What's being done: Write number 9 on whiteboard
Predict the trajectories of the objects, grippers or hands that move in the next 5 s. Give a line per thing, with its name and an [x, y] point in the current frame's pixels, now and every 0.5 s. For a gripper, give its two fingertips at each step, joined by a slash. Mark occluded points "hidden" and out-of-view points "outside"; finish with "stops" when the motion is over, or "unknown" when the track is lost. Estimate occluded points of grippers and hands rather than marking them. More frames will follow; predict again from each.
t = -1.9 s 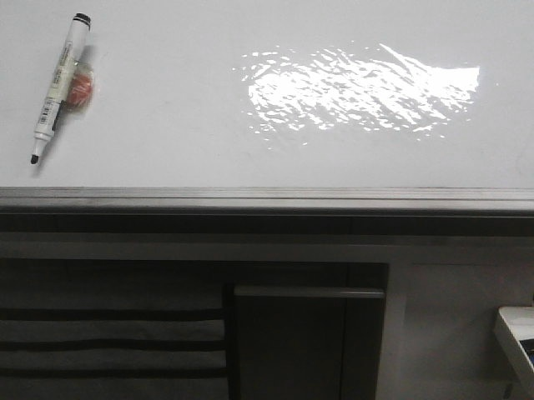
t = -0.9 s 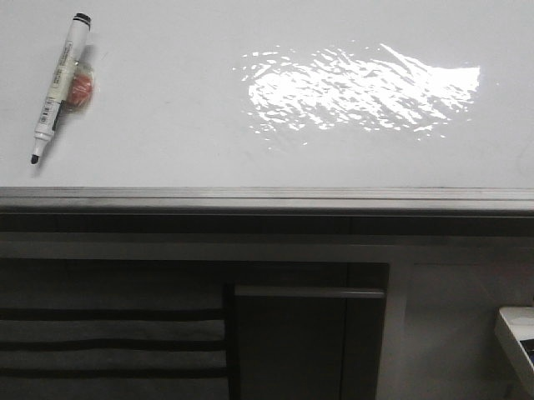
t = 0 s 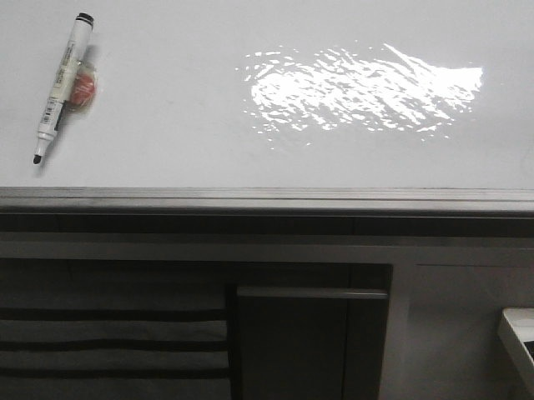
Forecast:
white marker with taped red magnet: [64, 86] [64, 86] [64, 86] [64, 86] [64, 86] [64, 86] [64, 86] [64, 86] [62, 86] [53, 82] [73, 52]
left gripper: outside outside outside outside outside outside [44, 115]/[10, 121] [86, 122]/[51, 123] [67, 121]/[47, 122] [49, 114]/[34, 110] [41, 91]/[33, 80]

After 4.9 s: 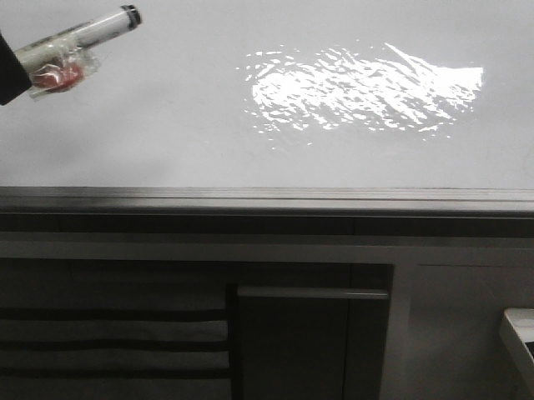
white marker with taped red magnet: [48, 55] [171, 38] [188, 30] [198, 20] [198, 19] [337, 7] [430, 17] [416, 40] [386, 74] [374, 107] [361, 140]
left gripper: [18, 92]/[12, 82] [131, 90]/[117, 71] [148, 85]/[132, 65] [159, 73]/[142, 55] [160, 75]/[143, 56] outside outside outside outside outside outside
right gripper: outside outside [288, 7]/[304, 23] [255, 7]/[288, 7] [255, 7]/[285, 3] outside [442, 18]/[476, 27] [422, 32]/[451, 41] [389, 70]/[412, 76] [375, 101]/[400, 107] [362, 132]/[389, 139]

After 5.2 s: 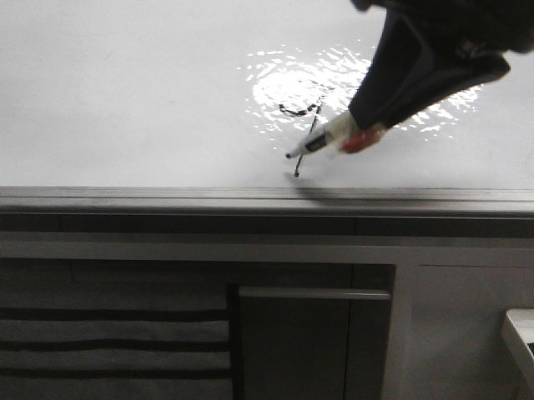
white marker with taped red magnet: [355, 124] [384, 45] [407, 33] [403, 31] [398, 29] [394, 27] [108, 17] [16, 48] [30, 80] stops
left gripper: outside [148, 75]/[125, 42] [354, 140]/[321, 83] [351, 130]/[323, 84] [348, 121]/[324, 84] [345, 111]/[325, 85] [100, 63]/[85, 46] [20, 43]/[10, 100] [48, 70]/[38, 121] [50, 72]/[47, 123] outside
right gripper: [355, 118]/[382, 123] [427, 27]/[451, 21] [459, 18]/[477, 12] [456, 16]/[474, 8] [453, 13]/[471, 4] [451, 10]/[467, 0] outside outside outside outside outside

